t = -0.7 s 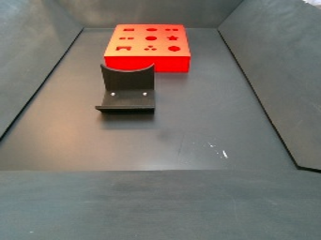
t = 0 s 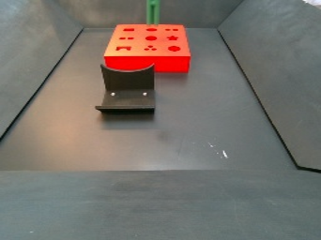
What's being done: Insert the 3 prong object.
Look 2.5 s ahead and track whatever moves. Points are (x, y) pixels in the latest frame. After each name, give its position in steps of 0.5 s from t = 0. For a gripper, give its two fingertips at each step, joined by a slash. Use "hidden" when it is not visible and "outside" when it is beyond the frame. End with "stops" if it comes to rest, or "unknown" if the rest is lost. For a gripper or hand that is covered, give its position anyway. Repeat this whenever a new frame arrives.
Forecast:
green three-prong peg: (153, 7) (150, 15) (148, 17) (149, 20) (149, 22) (151, 26)
robot gripper: outside outside outside outside (139, 3)/(159, 3) (141, 12)/(160, 13)

